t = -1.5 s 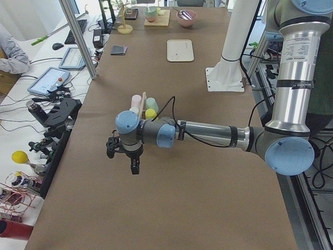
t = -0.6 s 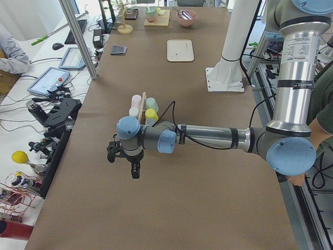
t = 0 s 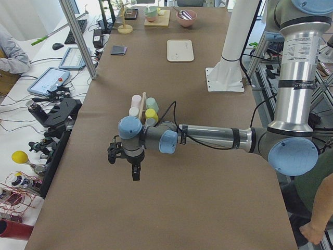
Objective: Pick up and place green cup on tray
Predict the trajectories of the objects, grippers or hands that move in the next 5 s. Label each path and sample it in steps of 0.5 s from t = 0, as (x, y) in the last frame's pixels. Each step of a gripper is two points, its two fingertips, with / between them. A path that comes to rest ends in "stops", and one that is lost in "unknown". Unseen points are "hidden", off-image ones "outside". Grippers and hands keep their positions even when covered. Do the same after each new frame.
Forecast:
robot's left gripper: (138, 178)/(139, 160) (138, 168)/(141, 153) (140, 146)/(145, 133) (140, 116)/(150, 107) (146, 94)/(159, 92) (154, 85)/(168, 89) (155, 87)/(168, 92) (156, 89)/(168, 95) (152, 91)/(163, 97) (150, 96)/(161, 102) (149, 98)/(159, 103)
robot's right gripper: (166, 2)/outside (166, 3)/outside (169, 3)/outside (169, 14)/(172, 11) (172, 32)/(173, 29) (179, 43)/(180, 40) (185, 41)/(186, 37) (182, 39)/(183, 36) (179, 40)/(179, 36) (178, 41)/(178, 39) (179, 41)/(179, 40)

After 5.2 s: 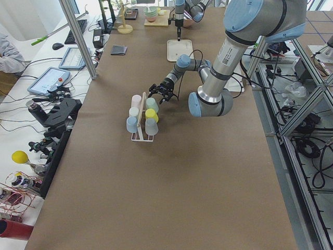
green cup: (152, 105) (152, 105) (152, 105) (152, 105) (152, 105) (151, 105) (149, 105) (149, 104) (150, 104) (153, 98) (156, 89)
cream tray: (180, 51) (180, 51) (177, 48) (173, 44) (165, 37) (155, 44) (145, 51) (143, 57) (145, 64) (142, 69) (138, 73)
robot's left gripper: (149, 98)/(159, 104) (148, 99)/(159, 105) (147, 100)/(158, 106) (147, 101)/(158, 107) (146, 102)/(157, 108) (143, 102)/(154, 108) (142, 102)/(152, 108) (143, 103)/(152, 109) (143, 103)/(151, 108) (144, 95)/(152, 100) (149, 87)/(158, 92)
robot's right gripper: (179, 41)/(179, 40) (178, 41)/(179, 40) (178, 40)/(178, 40) (173, 33)/(173, 33) (167, 29)/(167, 29) (154, 33)/(154, 33) (145, 40)/(146, 39) (145, 45)/(145, 45) (146, 50)/(146, 50) (142, 53)/(142, 53) (139, 58)/(139, 58)

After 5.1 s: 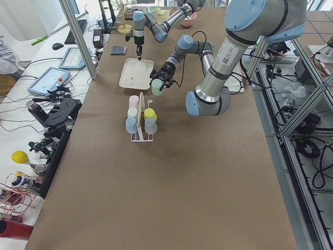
green cup: (157, 87) (161, 80) (163, 73) (159, 66) (154, 62) (148, 62) (142, 66) (136, 70) (133, 73) stops
robot's left gripper: (150, 85)/(160, 90) (155, 79)/(164, 84) (163, 78)/(168, 80) (161, 74)/(165, 73) (153, 67)/(156, 63) (147, 68)/(149, 63) (139, 74)/(141, 68) (134, 77)/(136, 71) (131, 80)/(132, 75) stops
robot's right gripper: (139, 60)/(139, 60) (142, 63)/(142, 63) (142, 64)/(143, 62) (141, 59)/(143, 56) (143, 40)/(146, 36) (148, 23)/(148, 17) (155, 9)/(154, 1) outside outside outside outside

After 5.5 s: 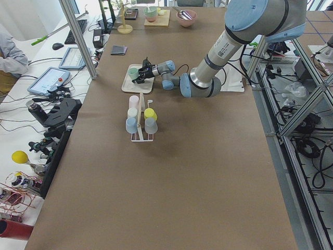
robot's left gripper: (132, 81)/(133, 75) (133, 82)/(134, 75) (134, 81)/(135, 73) (134, 79)/(136, 71) (136, 76)/(140, 68) (137, 77)/(142, 69) (138, 71)/(144, 64) (135, 66)/(142, 59) (129, 68)/(137, 62) (118, 94)/(125, 84) (120, 129)/(125, 115)

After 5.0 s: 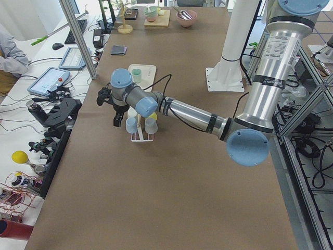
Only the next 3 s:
robot's left gripper: (119, 127)/(125, 112) (133, 163)/(138, 146) (138, 173)/(142, 155) (141, 173)/(144, 155) (143, 174)/(146, 156) stops

